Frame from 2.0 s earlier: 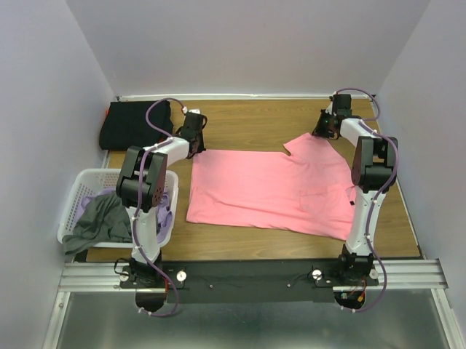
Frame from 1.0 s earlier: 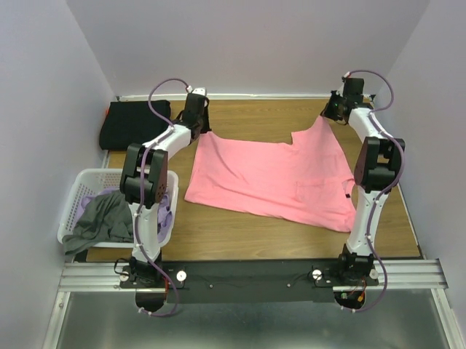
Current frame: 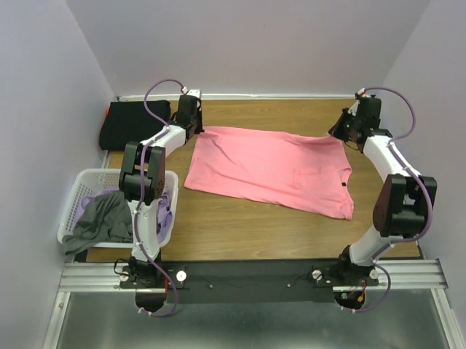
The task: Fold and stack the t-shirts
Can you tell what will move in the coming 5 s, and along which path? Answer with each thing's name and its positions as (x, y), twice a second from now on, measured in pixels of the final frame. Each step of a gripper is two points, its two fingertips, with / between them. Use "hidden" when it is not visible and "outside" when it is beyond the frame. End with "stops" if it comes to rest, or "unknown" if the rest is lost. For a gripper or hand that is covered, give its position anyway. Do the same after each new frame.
pink t-shirt: (274, 169) (274, 175) (274, 179) stops
robot's left gripper: (197, 126)/(197, 126) (193, 130)/(193, 130) (190, 140)/(190, 140) (183, 153)/(192, 153) (182, 147)/(202, 147) (188, 149)/(207, 149) (188, 149)/(207, 150) (188, 149)/(207, 150) (188, 149)/(207, 150) (190, 149)/(209, 149) (191, 143)/(210, 144)
robot's right gripper: (330, 131)/(330, 131) (337, 154)/(337, 154) (344, 160)/(344, 160) (346, 169)/(349, 170) (335, 165)/(344, 170) (310, 162)/(318, 165) (308, 165)/(313, 167) (309, 166)/(309, 166) (300, 176)/(300, 176) (298, 183)/(299, 184) (308, 161)/(320, 166)

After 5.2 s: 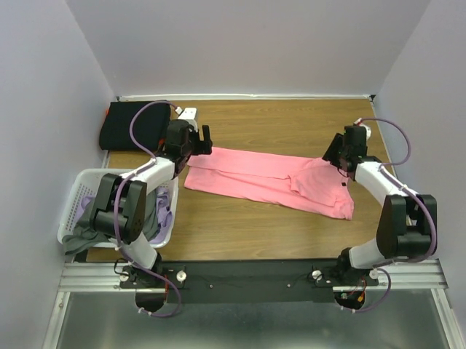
robot's left gripper: (192, 141)/(211, 142) (189, 140)/(208, 140) (186, 137)/(204, 137) (188, 144)/(203, 144) (192, 147)/(200, 148) (196, 146)/(196, 146) (193, 147)/(193, 147) (184, 141)/(201, 141) (213, 157)/(229, 160) (220, 163)/(235, 167) (221, 170)/(236, 173)
robot's right gripper: (325, 155)/(337, 161) (341, 159)/(350, 165) (344, 158)/(348, 161) (344, 160)/(345, 160) (345, 160)/(345, 160) (346, 161)/(346, 161) (350, 163)/(350, 163) (348, 154)/(358, 162) (324, 162)/(337, 169) (321, 171)/(333, 178) (320, 153)/(332, 161)

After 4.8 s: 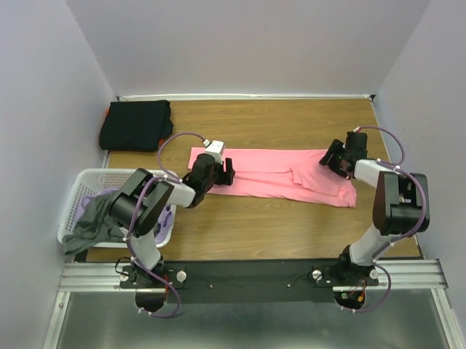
pink t-shirt: (275, 174) (279, 168) (281, 172) (281, 178) (282, 182) (282, 183) (281, 183) (282, 169) stops
robot's left gripper: (219, 168)/(234, 172) (228, 178)/(242, 181) (249, 201)/(261, 206) (262, 220)/(272, 227) (259, 206)/(272, 214) (258, 225)/(271, 234) (267, 228)/(281, 237) (277, 224)/(292, 233) (273, 209)/(291, 219) (240, 212)/(258, 219) (235, 220)/(250, 225)
robot's right gripper: (320, 162)/(333, 169) (319, 142)/(330, 149) (309, 126)/(320, 131) (282, 124)/(294, 127) (294, 109)/(309, 112) (294, 144)/(308, 148) (289, 145)/(302, 149) (282, 130)/(294, 133) (288, 133)/(301, 136) (301, 179)/(313, 183) (296, 206)/(305, 210)

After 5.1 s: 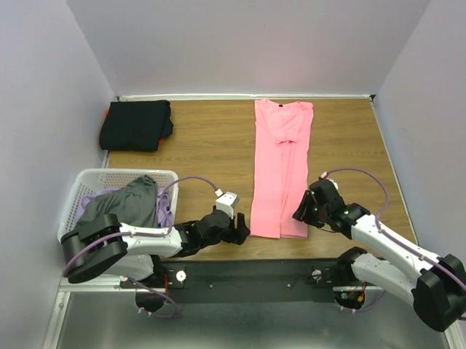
pink t-shirt: (281, 169) (281, 169) (281, 169) (281, 169) (281, 169) (281, 169) (281, 166) (282, 156) (282, 150) (282, 146) (282, 142)
robot's left gripper: (236, 225)/(250, 231) (240, 225)/(253, 231) (242, 226)/(254, 231) (242, 225)/(254, 231) (244, 226)/(253, 231) (250, 229)/(256, 232) (254, 232)/(254, 232) (257, 202)/(257, 202) (260, 173)/(260, 173) (261, 149)/(261, 149) (259, 137)/(260, 137)
robot's right gripper: (294, 215)/(304, 218) (299, 222)/(309, 226) (305, 228)/(312, 232) (304, 234)/(306, 235) (304, 235)/(304, 235) (304, 235)/(304, 235) (301, 228)/(301, 228) (301, 198)/(301, 198) (304, 175)/(304, 175) (310, 150)/(310, 150) (305, 145)/(305, 145)

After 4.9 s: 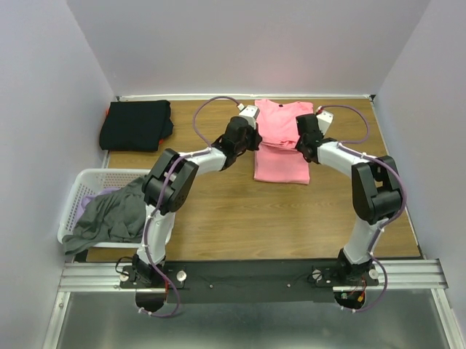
pink t-shirt: (282, 142) (282, 142) (282, 142) (282, 142) (282, 142) (282, 142) (282, 142) (282, 145) (280, 153) (279, 164) (280, 165)
robot's left gripper: (260, 138)/(260, 138) (246, 131)/(262, 134) (238, 162)/(253, 166) (247, 168)/(261, 173) (249, 169)/(258, 172) (251, 174)/(258, 176) (255, 177)/(256, 177) (256, 178)/(256, 178) (259, 175)/(259, 175) (259, 176)/(259, 176) (257, 172)/(257, 172)
robot's right gripper: (305, 146)/(305, 146) (297, 134)/(313, 141) (303, 162)/(319, 169) (303, 171)/(317, 177) (302, 173)/(312, 178) (302, 177)/(310, 181) (304, 179)/(306, 179) (307, 180)/(307, 180) (316, 179)/(316, 179) (322, 173)/(322, 173) (317, 159)/(317, 159)

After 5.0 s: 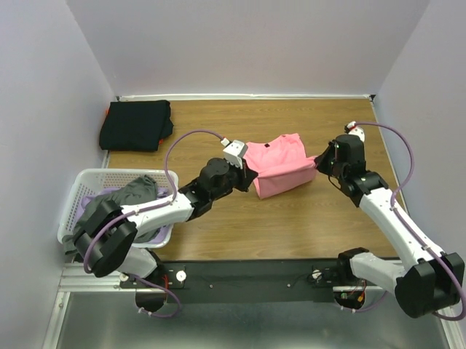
pink t-shirt: (280, 165) (280, 163) (279, 162) (277, 159) (277, 157) (277, 157) (276, 157) (276, 156) (273, 156) (268, 155) (264, 155)
robot's left gripper: (257, 172)/(257, 172) (254, 158)/(254, 158) (250, 151)/(250, 151) (239, 140)/(250, 142) (232, 151)/(246, 154) (244, 160)/(257, 164) (243, 165)/(256, 166) (248, 161)/(263, 160) (259, 162)/(259, 162) (255, 159)/(255, 159) (243, 153)/(243, 153)
robot's right gripper: (317, 159)/(317, 159) (313, 145)/(313, 145) (305, 138)/(305, 138) (291, 130)/(300, 133) (290, 135)/(305, 139) (279, 156)/(293, 159) (276, 161)/(290, 164) (276, 162)/(290, 164) (276, 165)/(289, 167) (279, 165)/(292, 167) (283, 157)/(297, 159)

